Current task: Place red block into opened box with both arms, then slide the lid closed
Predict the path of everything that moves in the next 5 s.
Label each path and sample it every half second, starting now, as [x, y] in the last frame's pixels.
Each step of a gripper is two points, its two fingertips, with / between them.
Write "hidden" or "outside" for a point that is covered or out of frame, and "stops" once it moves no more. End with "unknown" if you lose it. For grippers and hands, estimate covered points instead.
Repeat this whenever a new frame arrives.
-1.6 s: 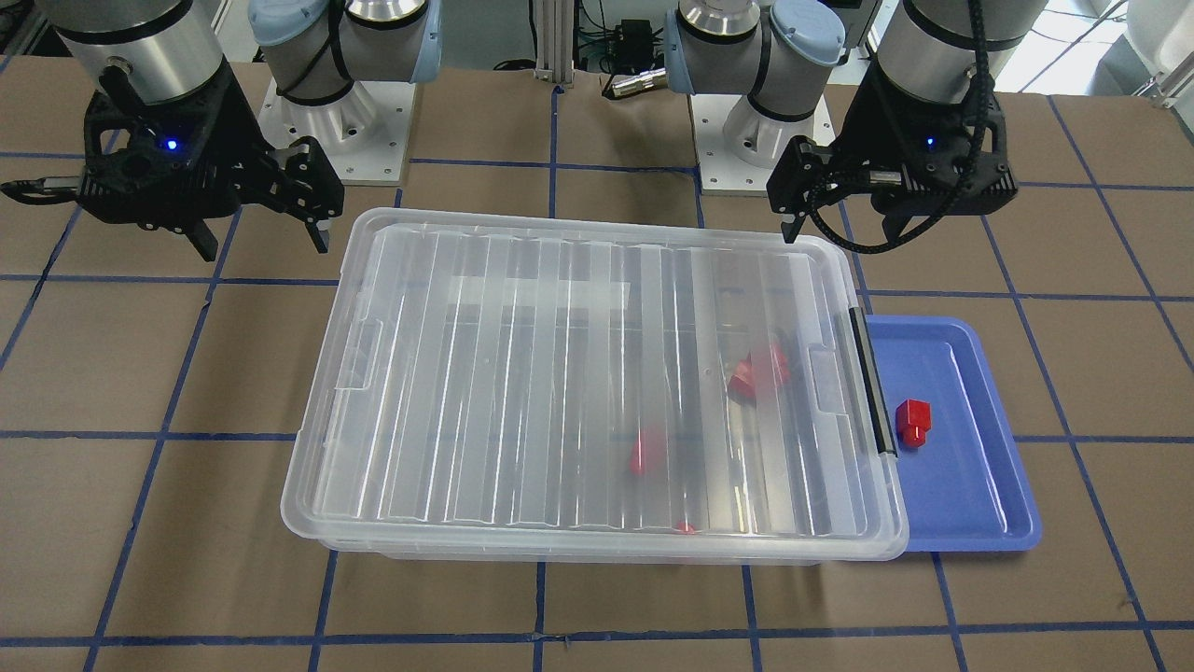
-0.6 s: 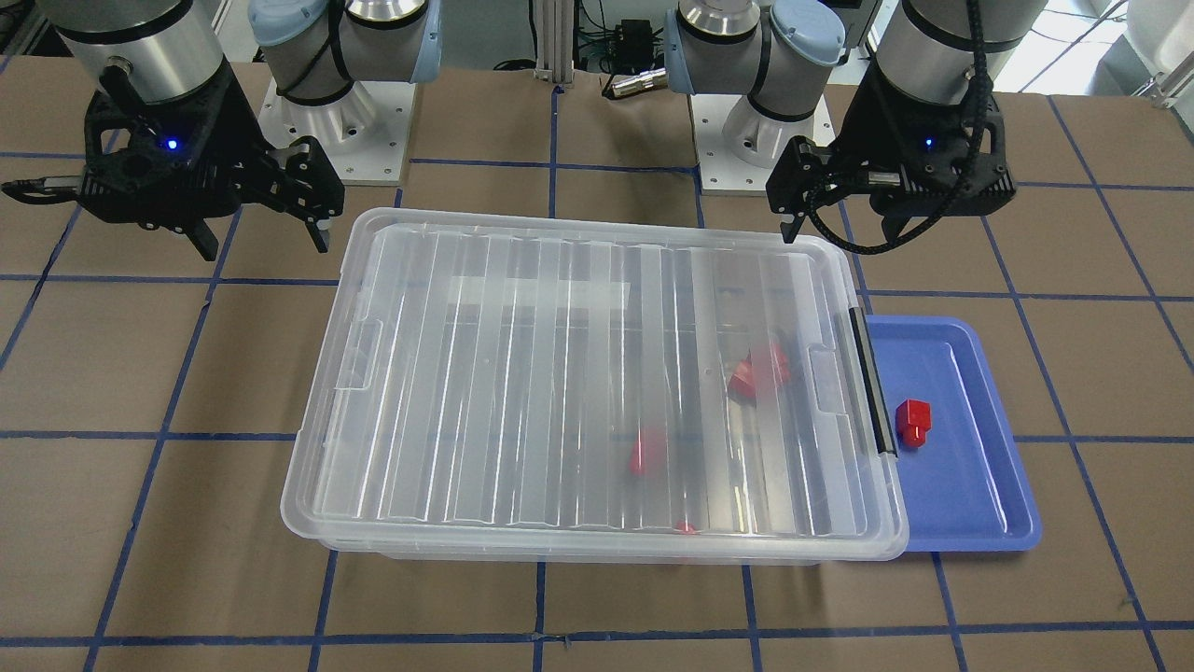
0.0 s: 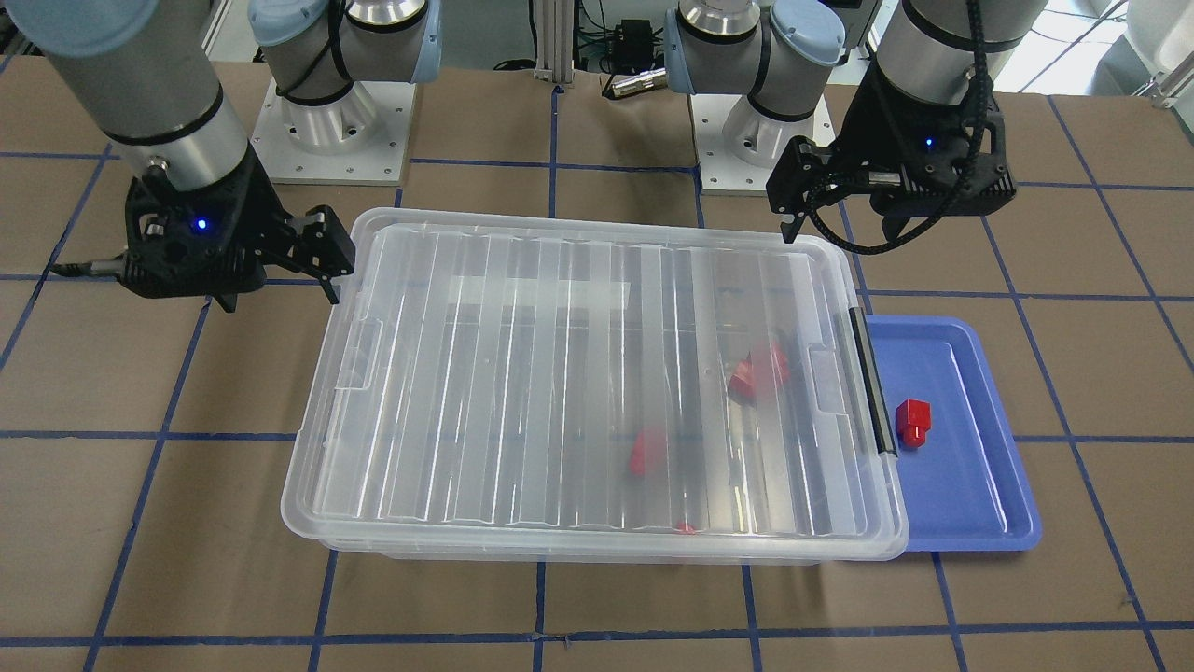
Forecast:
clear plastic lid: [595, 375] [585, 374] [575, 374] [555, 373] [516, 373] [475, 373] [445, 373] [427, 372] [409, 372] stops
robot's right gripper: [331, 291]/[236, 297] [350, 344]/[265, 350] [337, 356]/[252, 360] [302, 359]/[213, 358] [266, 360]/[174, 355] [226, 362]/[133, 353] [185, 361]/[93, 347] [160, 360]/[69, 342] [148, 357]/[57, 339] [173, 348]/[69, 338] [291, 259]/[191, 263]

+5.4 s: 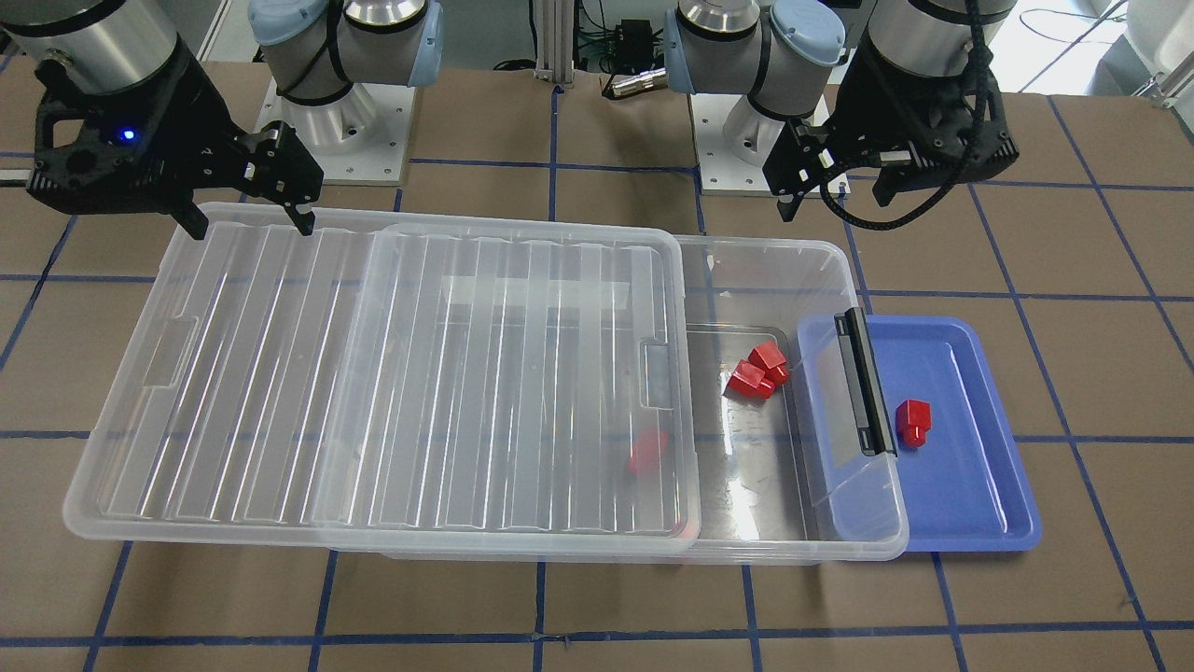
red block: [912, 422] [912, 422] [912, 422] [912, 422] [912, 422] [912, 422] [912, 422] [914, 423] [920, 425] [925, 427] [956, 387]
robot's left gripper: [872, 202]/[785, 214] [834, 232]/[746, 219] [950, 203]/[859, 203] [1006, 295]/[926, 302] [974, 373]/[907, 370] [962, 356]/[900, 354] [973, 387]/[909, 383] [952, 424]/[893, 415] [917, 428]/[888, 424] [925, 426]/[901, 422] [971, 387]/[942, 384]
robot's right gripper: [305, 229]/[207, 232] [292, 221]/[193, 222] [293, 224]/[194, 225] [293, 224]/[194, 226] [293, 226]/[194, 227] [292, 227]/[193, 227] stops

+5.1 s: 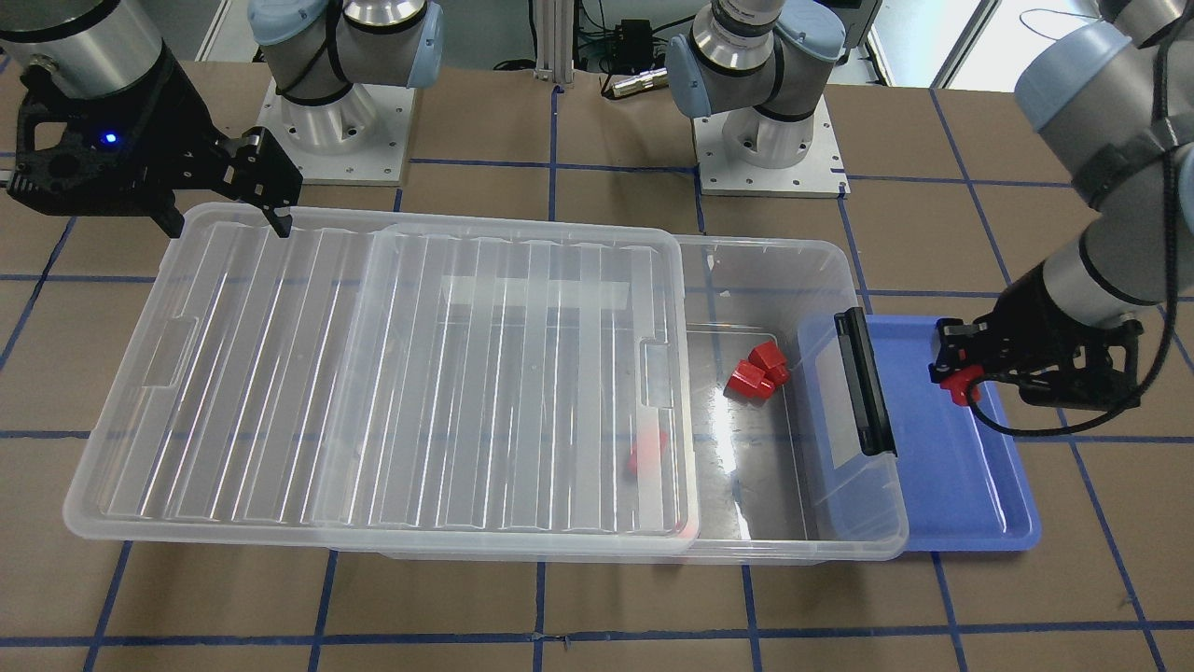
clear plastic lid: [401, 371] [401, 371] [401, 371] [401, 371] [401, 371] [401, 371] [401, 371] [401, 371] [413, 372] [438, 373] [468, 374]
red block: [961, 381] [872, 398] [784, 415] [749, 426] [739, 435] stops
robot's left gripper: [960, 381]/[931, 378] [823, 382]/[793, 383] [767, 415]/[739, 416] [756, 422]/[730, 423] [754, 431]/[728, 432] [791, 429]/[722, 431] [814, 389]/[738, 391] [836, 300]/[750, 301] [862, 225]/[767, 222] [871, 214]/[776, 211] [874, 217]/[780, 214]
robot's right gripper: [283, 229]/[184, 229] [283, 230]/[185, 230] [271, 226]/[170, 223] [244, 233]/[143, 225] [154, 241]/[57, 225] [65, 261]/outside [68, 298]/outside [107, 315]/[25, 307] [126, 320]/[46, 314] [153, 329]/[72, 326] [199, 332]/[116, 335]

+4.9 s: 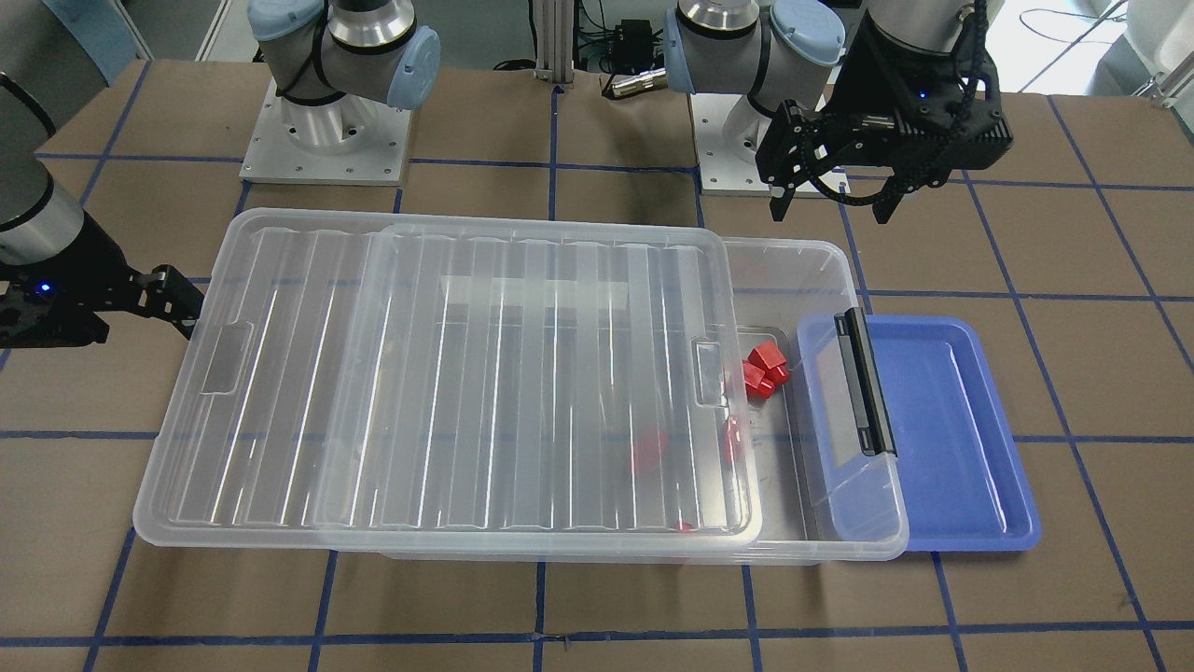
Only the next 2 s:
clear plastic lid: [461, 373] [519, 375] [565, 377] [578, 377] [588, 377]
robot's right gripper: [192, 332]/[109, 334] [251, 331]/[169, 337] [300, 335]/[219, 338] [312, 337]/[231, 340] [275, 318]/[186, 320]

